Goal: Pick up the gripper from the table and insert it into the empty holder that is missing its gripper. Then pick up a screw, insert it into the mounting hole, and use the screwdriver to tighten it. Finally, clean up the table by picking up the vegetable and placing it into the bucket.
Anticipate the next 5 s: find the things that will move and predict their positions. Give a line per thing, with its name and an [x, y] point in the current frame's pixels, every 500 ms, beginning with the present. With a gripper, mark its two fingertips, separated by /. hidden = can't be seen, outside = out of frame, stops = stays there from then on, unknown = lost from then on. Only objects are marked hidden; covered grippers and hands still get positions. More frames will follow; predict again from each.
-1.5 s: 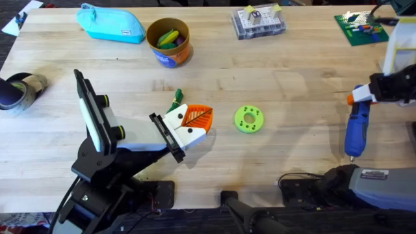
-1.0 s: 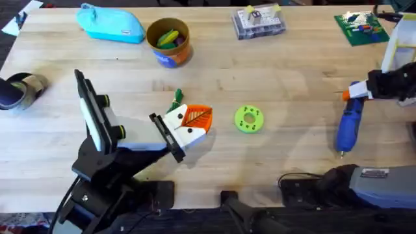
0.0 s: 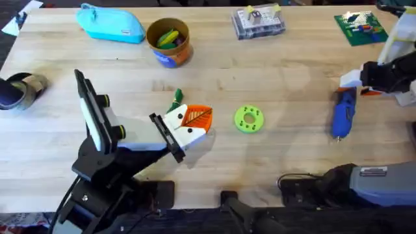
blue electric screwdriver: [345, 110] [345, 110] [346, 109] [346, 109] [347, 110] [347, 109] [347, 107] [357, 99] [373, 86] [360, 71] [300, 53]
robot's right gripper: [345, 89]/[361, 92] [333, 91]/[362, 97] [331, 93]/[358, 99] [338, 96]/[350, 100] [346, 99]/[346, 99] [345, 97]/[349, 98] [342, 94]/[352, 96] [346, 93]/[349, 94] [368, 77]/[371, 78] [407, 40]/[410, 41] outside

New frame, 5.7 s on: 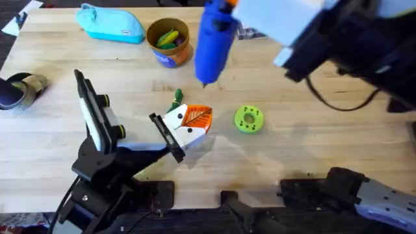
blue electric screwdriver: [217, 28] [198, 33] [180, 37] [161, 42] [162, 45] [161, 47] [161, 47] [160, 50] stops
robot's right gripper: outside outside [146, 11]/[147, 10] [141, 23]/[142, 22] [141, 28]/[141, 27] [143, 36]/[144, 35] [143, 37]/[144, 36] [142, 39]/[142, 39] [140, 42]/[140, 42] [142, 45]/[143, 45] [141, 38]/[141, 38]

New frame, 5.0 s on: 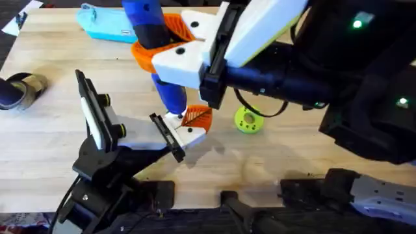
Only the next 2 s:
blue electric screwdriver: [158, 51] [191, 42] [225, 33] [250, 39] [261, 67]
robot's right gripper: [141, 38]/[141, 38] [141, 33]/[141, 33] [168, 7]/[168, 7] [252, 32]/[252, 32] [253, 71]/[254, 67]

